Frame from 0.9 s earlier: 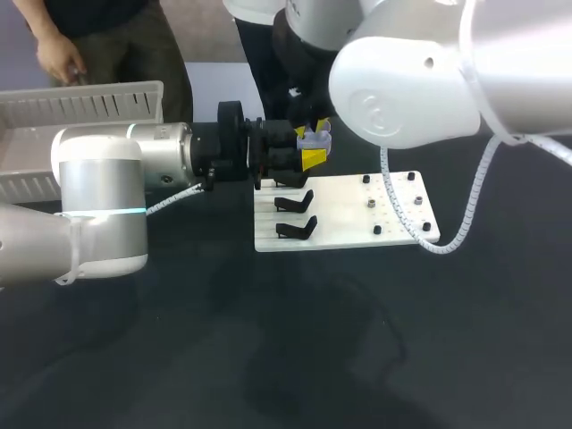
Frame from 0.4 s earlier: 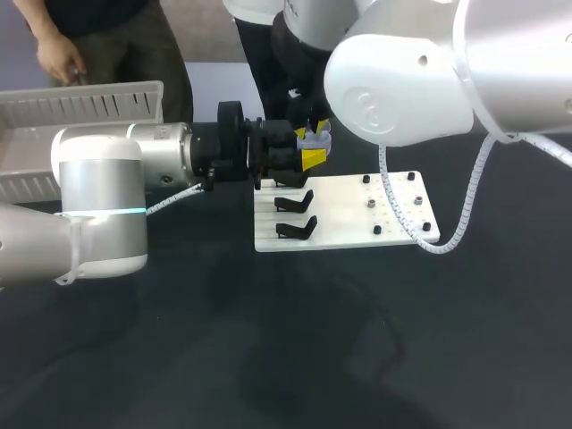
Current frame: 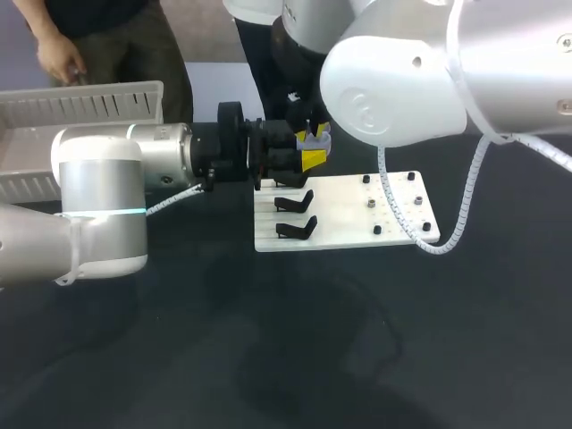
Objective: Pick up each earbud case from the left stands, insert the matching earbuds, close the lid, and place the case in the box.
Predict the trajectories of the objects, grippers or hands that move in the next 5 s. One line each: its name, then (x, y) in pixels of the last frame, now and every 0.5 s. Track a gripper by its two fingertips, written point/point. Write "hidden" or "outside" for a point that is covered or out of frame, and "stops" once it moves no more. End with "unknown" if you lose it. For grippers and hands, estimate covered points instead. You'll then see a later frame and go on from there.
lavender earbud case: (315, 141) (315, 141) (315, 141) (316, 141) (315, 141) (315, 140) (313, 139) (311, 136) (224, 119) (137, 103) (101, 113)
robot's left gripper: (325, 142)/(325, 153) (325, 142)/(325, 153) (325, 142)/(326, 152) (325, 142)/(326, 153) (325, 142)/(326, 152) (325, 142)/(326, 152) (325, 142)/(326, 153) (319, 130)/(320, 141) (225, 80)/(228, 92) (128, 84)/(134, 95) (97, 116)/(104, 125)
robot's right gripper: (304, 137)/(314, 133) (305, 136)/(314, 132) (301, 137)/(316, 131) (295, 137)/(317, 128) (305, 102)/(328, 96) (315, 114)/(336, 110) (316, 123)/(338, 119) (319, 107)/(349, 106) (332, 139)/(392, 141) (317, 164)/(378, 166) (313, 175)/(376, 178)

